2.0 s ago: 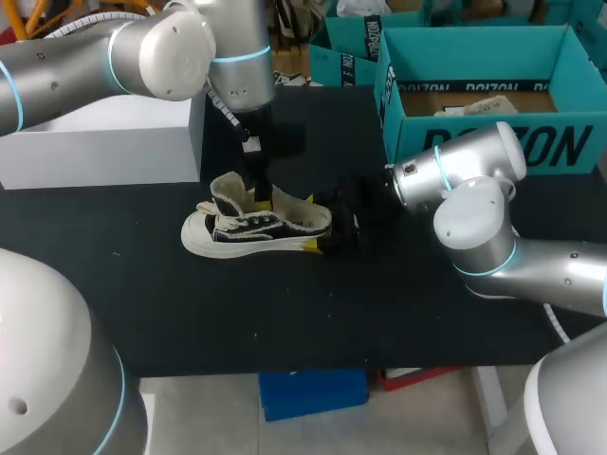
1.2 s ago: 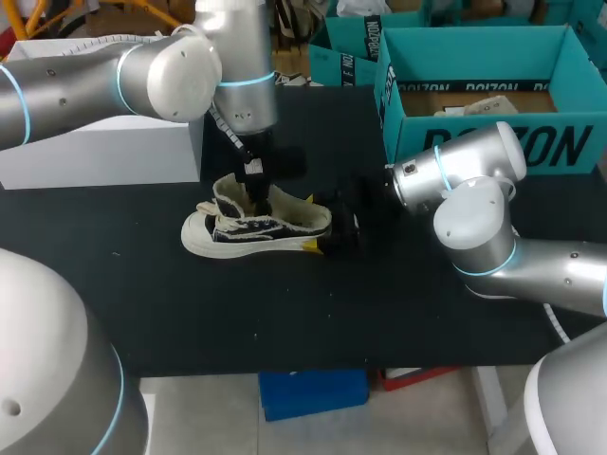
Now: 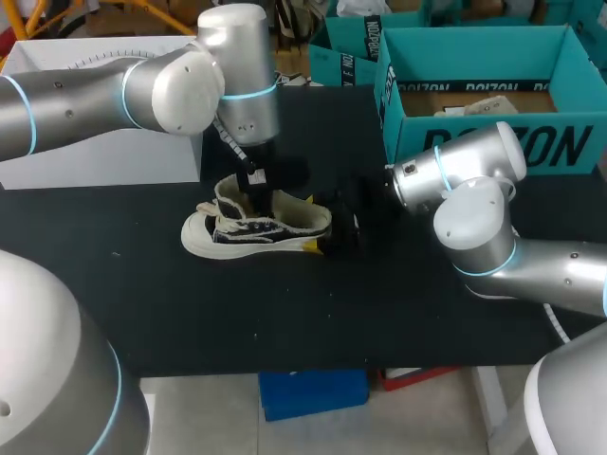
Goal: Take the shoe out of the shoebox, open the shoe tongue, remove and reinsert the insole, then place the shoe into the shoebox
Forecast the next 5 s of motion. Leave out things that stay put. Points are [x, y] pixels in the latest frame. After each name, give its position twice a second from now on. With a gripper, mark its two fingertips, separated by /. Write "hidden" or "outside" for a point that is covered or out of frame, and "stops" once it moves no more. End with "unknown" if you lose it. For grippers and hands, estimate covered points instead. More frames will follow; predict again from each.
robot's left gripper: [272, 244]/[272, 244] [273, 239]/[273, 247] [271, 236]/[272, 248] [259, 237]/[260, 248] [254, 240]/[255, 250] [255, 238]/[256, 245] [255, 245]/[256, 246] [256, 246]/[256, 247] [260, 244]/[260, 245] [257, 238]/[257, 238] [256, 234]/[257, 234]

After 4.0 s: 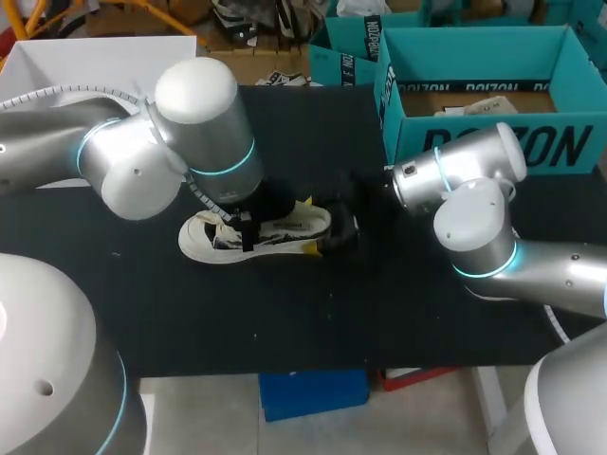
robot's left gripper: [260, 244]/[260, 245] [257, 238]/[257, 238] [256, 234]/[257, 234] [256, 231]/[256, 232] [255, 227]/[255, 228] [253, 225]/[253, 225] [267, 218]/[267, 234] [300, 214]/[298, 232] [312, 215]/[310, 232] [307, 220]/[305, 237] [309, 221]/[308, 229]

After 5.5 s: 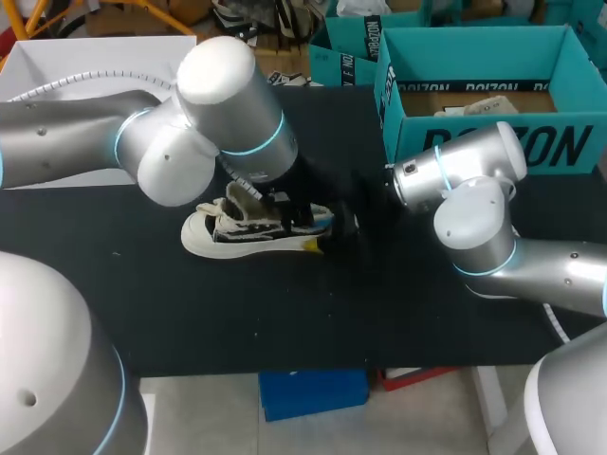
blue insole: [263, 226] [271, 213] [281, 193] [290, 173] [293, 153] [296, 136] [300, 134] [299, 123] stops
robot's left gripper: [310, 223]/[310, 225] [306, 200]/[305, 202] [303, 150]/[302, 152] [294, 139]/[293, 140] [291, 119]/[289, 121] [278, 88]/[277, 89] [277, 86]/[276, 87] [273, 68]/[272, 69] stops
robot's right gripper: [301, 245]/[299, 214] [300, 245]/[299, 214] [300, 245]/[299, 214] [300, 245]/[299, 214] [300, 245]/[299, 214] [300, 245]/[299, 214] [300, 245]/[299, 214] [300, 245]/[299, 214] [300, 245]/[299, 214] [319, 239]/[316, 204] [337, 221]/[332, 189]

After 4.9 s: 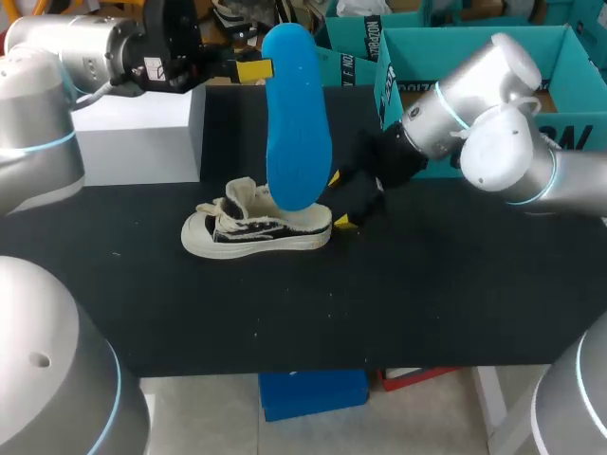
robot's right gripper: [336, 225]/[331, 191] [335, 219]/[333, 184] [331, 219]/[326, 184] [325, 218]/[320, 184] [322, 218]/[318, 183] [321, 212]/[318, 177] [327, 215]/[325, 178] [327, 216]/[324, 179] [328, 218]/[325, 182] [330, 224]/[327, 188] [324, 212]/[318, 176]

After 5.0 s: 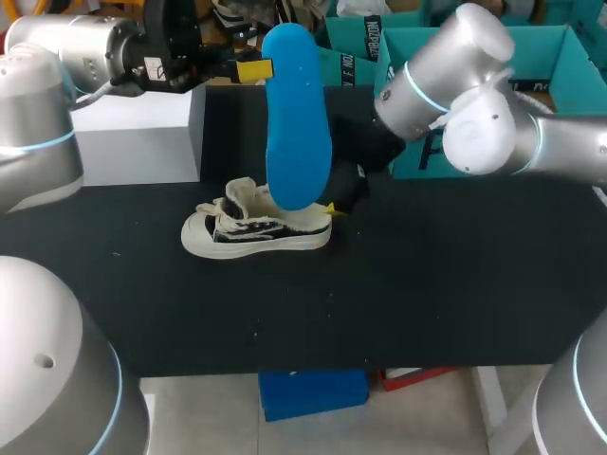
black and white canvas shoe: [255, 225] [255, 225] [255, 225] [255, 225] [255, 223] [256, 220] [264, 201] [288, 177] [311, 169] [311, 179] [305, 191]
robot's right gripper: [324, 212]/[318, 176] [306, 207]/[301, 175] [288, 208]/[284, 176] [270, 213]/[265, 183] [266, 212]/[264, 198] [265, 205]/[265, 204] [271, 192]/[271, 192] [304, 164]/[304, 163] [334, 162]/[334, 161] [338, 172]/[338, 172] [331, 192]/[332, 192]

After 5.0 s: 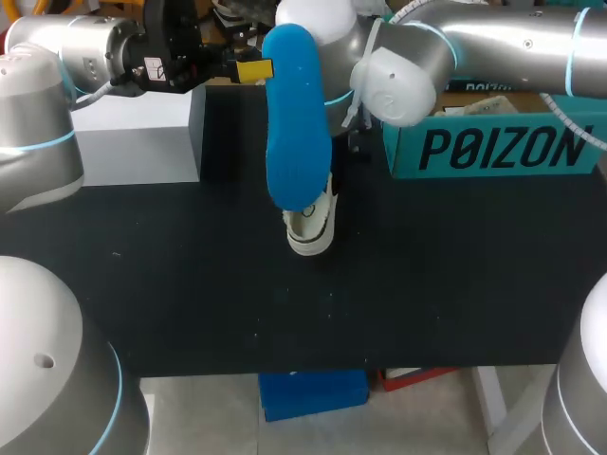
robot's right gripper: [331, 192]/[332, 192] [329, 200]/[329, 200] [320, 200]/[349, 199] [322, 186]/[368, 187] [339, 165]/[384, 177] [345, 166]/[386, 181] [344, 163]/[385, 180] [348, 134]/[380, 162] [355, 125]/[375, 161] [361, 126]/[369, 164] [365, 132]/[364, 167]

